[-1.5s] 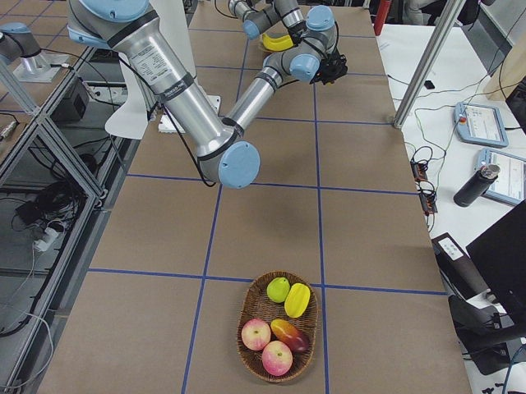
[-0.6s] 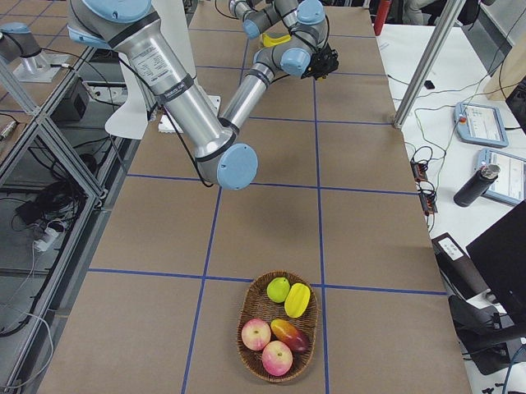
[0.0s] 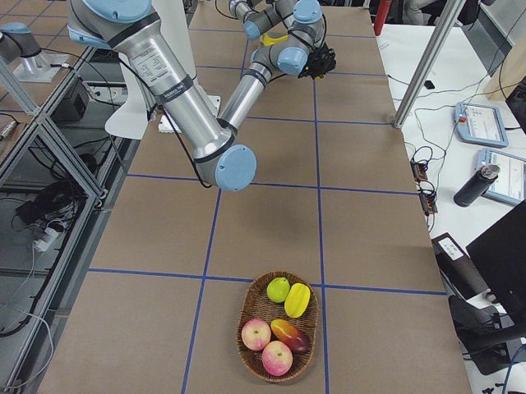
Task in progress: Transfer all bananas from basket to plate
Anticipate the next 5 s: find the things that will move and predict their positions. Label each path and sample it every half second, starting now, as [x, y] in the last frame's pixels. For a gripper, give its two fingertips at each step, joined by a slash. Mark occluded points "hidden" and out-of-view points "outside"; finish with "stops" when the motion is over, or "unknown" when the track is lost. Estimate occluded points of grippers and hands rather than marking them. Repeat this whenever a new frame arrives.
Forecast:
yellow banana: [316, 70] hidden hidden hidden hidden hidden [285, 31] [286, 22] [286, 16] [284, 16] [281, 18]
robot's left gripper: [306, 73]/[325, 63] [311, 73]/[321, 68] [311, 73]/[320, 69] [307, 70]/[316, 66] [291, 59]/[298, 57] [282, 48]/[286, 47] [287, 32]/[288, 32] [293, 19]/[294, 18] [289, 19]/[290, 19] [287, 19]/[287, 18] [285, 23]/[284, 22]
robot's right gripper: [323, 73]/[314, 77] [323, 73]/[314, 77] [323, 74]/[312, 79] [330, 74]/[309, 84] [332, 90]/[312, 102] [335, 105]/[316, 119] [334, 118]/[318, 133] [333, 121]/[318, 136] [334, 125]/[319, 141] stops

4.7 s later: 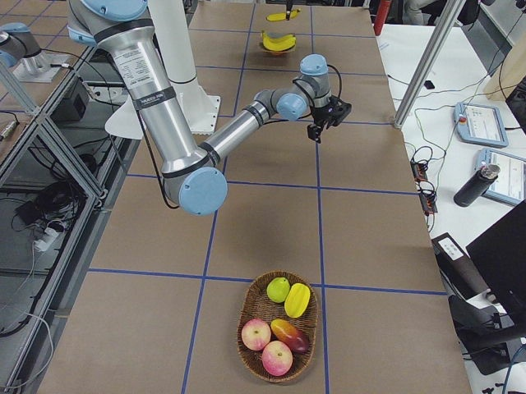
yellow banana: [283, 16] [280, 20] [277, 24] [275, 28] [275, 30] stops
robot's left gripper: [287, 20]/[286, 19] [282, 26]/[281, 26] [280, 31]/[279, 31] [280, 32]/[279, 32] [279, 33]/[278, 33] [281, 33]/[278, 32] [285, 28]/[281, 26] [293, 17]/[289, 17] [303, 2]/[301, 4] [310, 4]/[309, 8] [315, 5]/[312, 10]
robot's right gripper: [333, 126]/[319, 141] [333, 125]/[319, 140] [334, 124]/[320, 139] [334, 123]/[319, 139] [333, 123]/[319, 138] [333, 121]/[319, 137] [333, 121]/[319, 137] [335, 128]/[321, 144] [339, 156]/[328, 173] [335, 194]/[335, 215] [329, 221]/[335, 245]

